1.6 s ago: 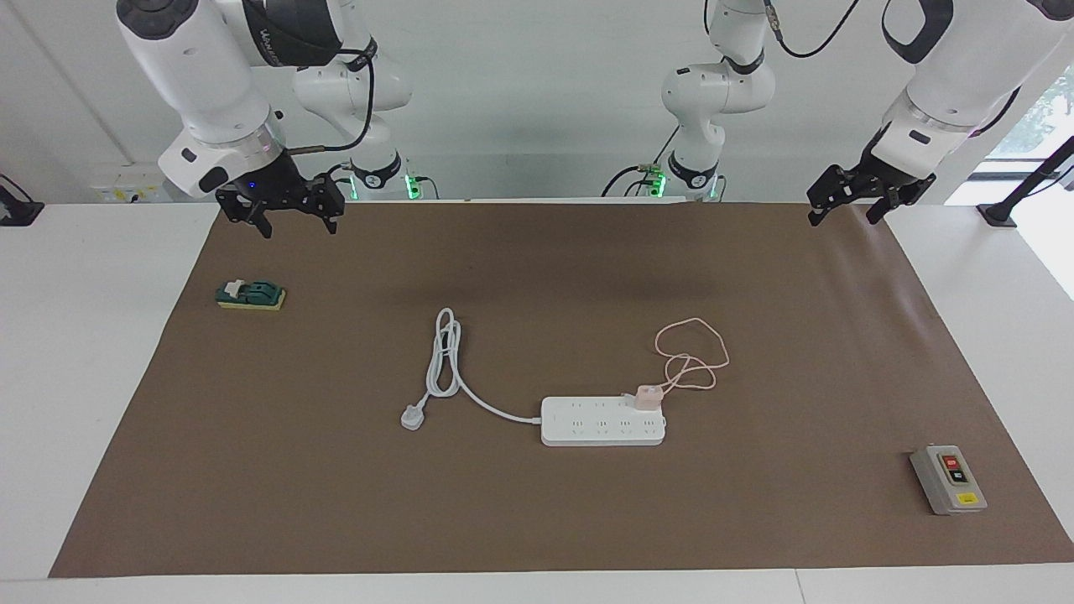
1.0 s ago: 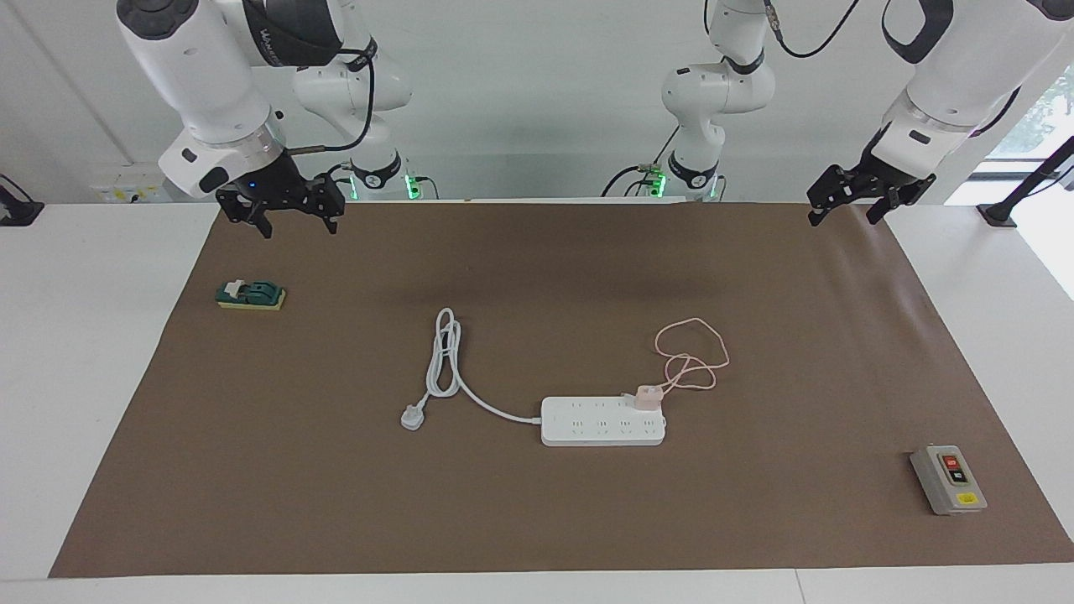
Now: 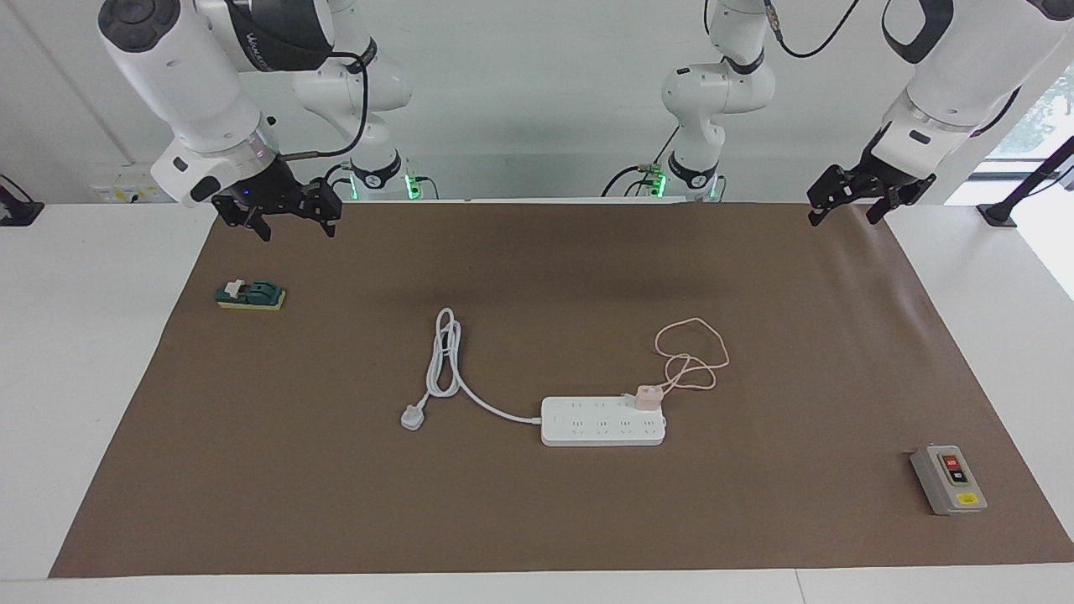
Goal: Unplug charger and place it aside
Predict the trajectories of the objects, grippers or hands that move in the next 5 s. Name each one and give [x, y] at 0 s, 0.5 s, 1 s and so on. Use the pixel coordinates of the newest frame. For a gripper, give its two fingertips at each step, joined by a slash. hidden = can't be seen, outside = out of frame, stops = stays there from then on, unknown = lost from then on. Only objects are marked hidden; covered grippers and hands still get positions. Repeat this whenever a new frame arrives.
robot's left gripper: [817, 220]/[871, 218] [813, 220]/[867, 218] [786, 233]/[827, 212] [753, 285]/[771, 246] [715, 396]/[707, 346] [703, 407]/[687, 359] [675, 405]/[663, 359] [659, 396]/[655, 351] [658, 403]/[655, 359] [656, 412]/[653, 368] [652, 414]/[650, 371]
robot's right gripper: [271, 236]/[330, 233] [331, 238]/[381, 251] [423, 258]/[457, 289] [465, 288]/[484, 328] [498, 330]/[506, 375] [525, 360]/[528, 404] [528, 368]/[531, 412] [537, 384]/[541, 428] [549, 391]/[555, 435] stops

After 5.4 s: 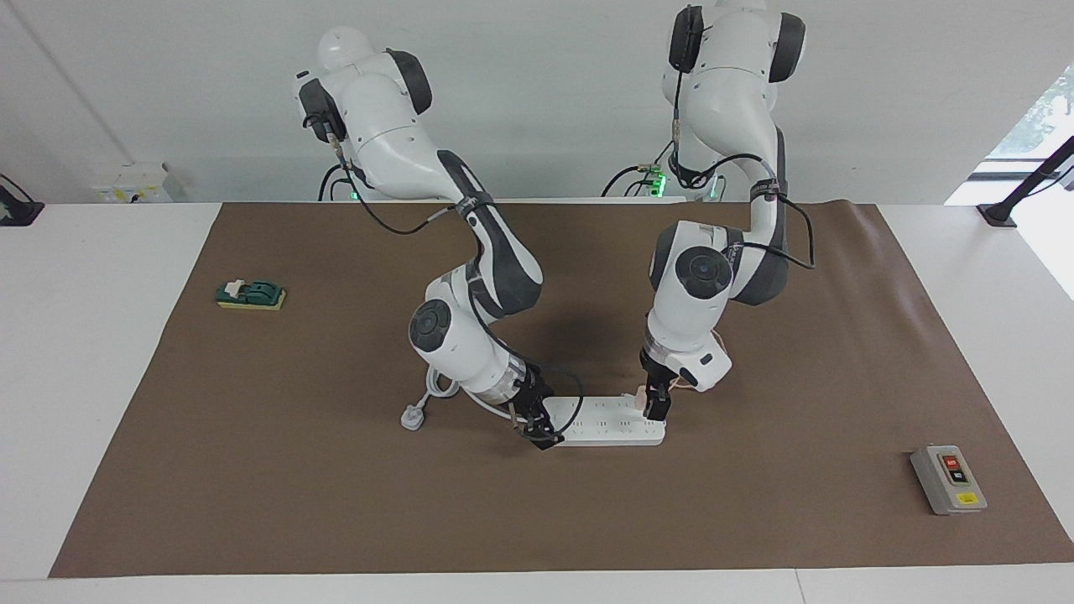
robot's left gripper: [651, 414]/[650, 371] [650, 414]/[649, 374] [649, 410]/[649, 388] stops

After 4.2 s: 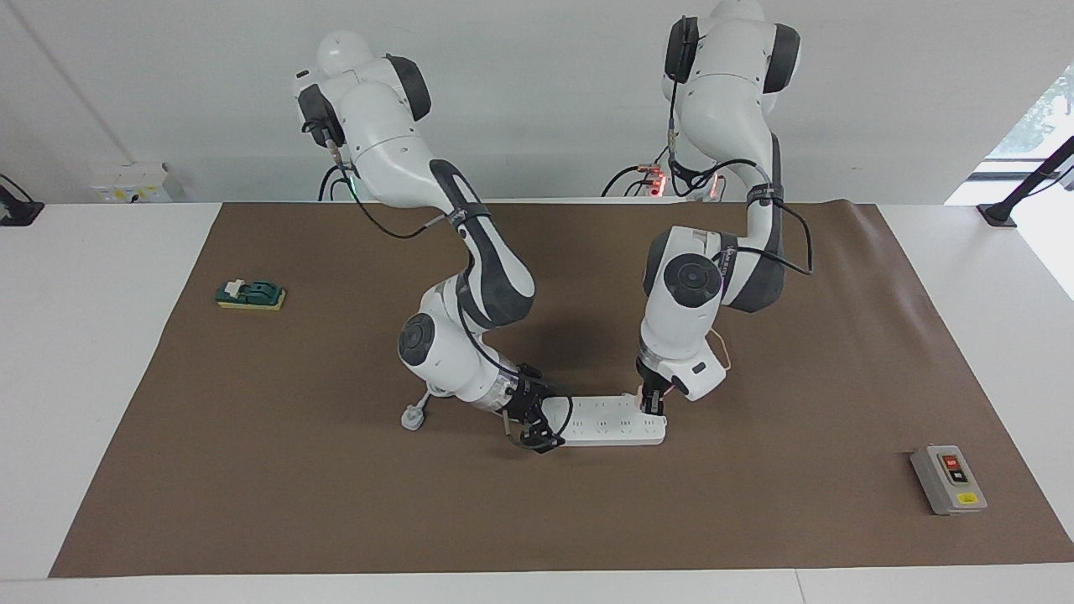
pink charger with cable: [648, 398] [648, 398] [648, 398] [648, 398] [653, 394] [684, 375] [729, 353] [777, 350] [815, 343] [799, 312] [755, 292]
robot's left gripper: [649, 408]/[650, 393] [650, 407]/[651, 392] [650, 407]/[651, 392] [650, 407]/[651, 392] [650, 408]/[650, 393] [720, 367]/[714, 351] [729, 363]/[725, 347] [783, 362]/[785, 347] [805, 346]/[817, 337] [791, 306]/[805, 303] [739, 290]/[753, 289]
robot's right gripper: [552, 401]/[560, 442] [552, 402]/[560, 442] [552, 402]/[560, 442] [552, 402]/[560, 442] [552, 402]/[560, 442] [552, 402]/[560, 442] [553, 400]/[561, 442] [530, 381]/[542, 423] [439, 333]/[464, 371] [278, 282]/[328, 299] [302, 230]/[356, 240]

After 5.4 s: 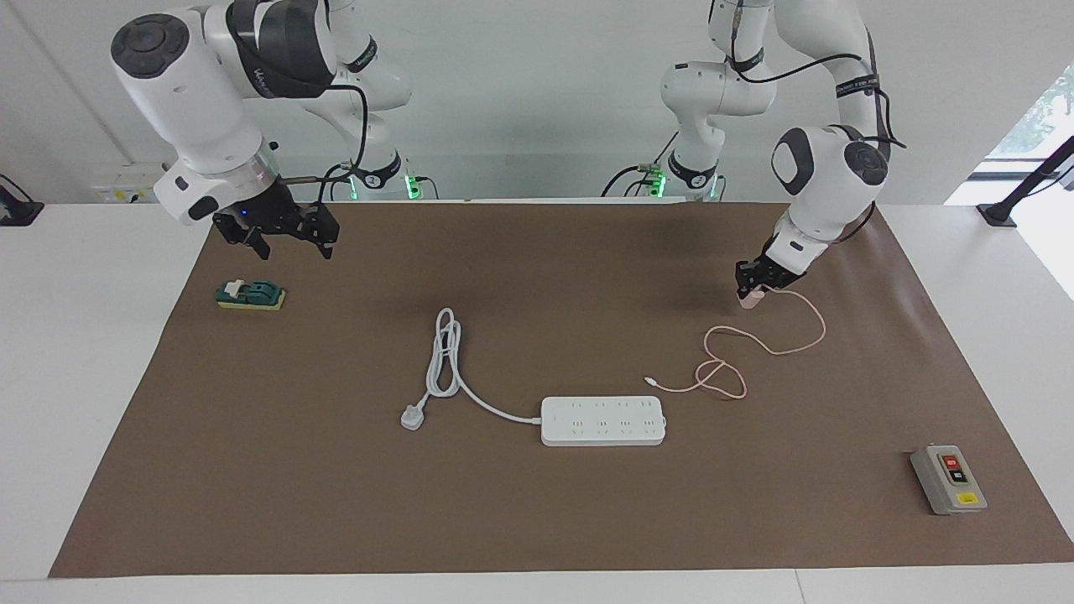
pink charger with cable: [752, 299] [763, 302] [774, 306] [784, 309] stops
robot's left gripper: [744, 297]/[757, 296] [766, 296]/[782, 295] [780, 285]/[818, 281] [821, 267]/[863, 263] [832, 242]/[876, 234] [815, 239]/[863, 231] [820, 258]/[869, 249] [810, 271]/[861, 266] [814, 260]/[865, 255] [815, 250]/[866, 245] [817, 236]/[868, 231]
robot's right gripper: [269, 256]/[326, 255] [272, 258]/[331, 257] [270, 256]/[328, 255] [270, 256]/[328, 254] [270, 256]/[329, 254] [269, 256]/[328, 254] [253, 258]/[312, 258] [224, 260]/[282, 263] [223, 261]/[281, 264] [221, 258]/[280, 261] [214, 244]/[274, 247]

